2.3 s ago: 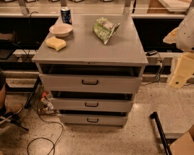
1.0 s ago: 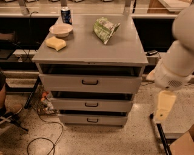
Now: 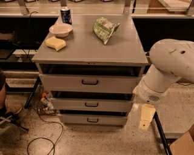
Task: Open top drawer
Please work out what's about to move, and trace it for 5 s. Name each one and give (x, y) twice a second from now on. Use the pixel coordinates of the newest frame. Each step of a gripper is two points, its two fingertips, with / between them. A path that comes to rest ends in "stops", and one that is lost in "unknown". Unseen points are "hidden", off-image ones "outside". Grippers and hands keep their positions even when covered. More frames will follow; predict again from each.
robot gripper with yellow fingers: (142, 130)/(133, 92) (134, 122)/(132, 86) (126, 113)/(129, 78) (123, 112)/(125, 76) (118, 107)/(120, 72) (113, 104)/(114, 71) (112, 103)/(113, 71) (114, 100)/(115, 73) (116, 98)/(117, 76) (117, 96)/(119, 78) (117, 96)/(119, 80)

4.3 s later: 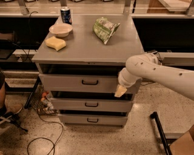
gray drawer with black handle: (91, 78) (90, 80) (90, 82) (90, 83) (90, 83) (90, 84) (90, 86) stops
robot gripper with yellow fingers: (117, 97)/(119, 77) (117, 96)/(119, 80) (117, 95)/(119, 82) (118, 95)/(119, 83) (118, 96)/(119, 84) (118, 97)/(119, 85) (118, 100)/(120, 88) (118, 102)/(120, 90) (119, 101)/(120, 89) (119, 103)/(121, 87) (121, 109)/(125, 80)

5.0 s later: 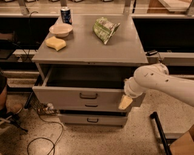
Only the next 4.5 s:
gray drawer with black handle: (89, 86) (89, 87) (89, 87) (89, 89) (89, 90) (89, 92) stops
robot gripper with yellow fingers: (121, 109)/(125, 80) (120, 109)/(124, 84) (120, 108)/(123, 89) (120, 109)/(122, 92) (120, 110)/(123, 95) (121, 112)/(123, 98) (121, 112)/(123, 98) (121, 112)/(124, 98) (122, 113)/(124, 97) (122, 120)/(127, 90)

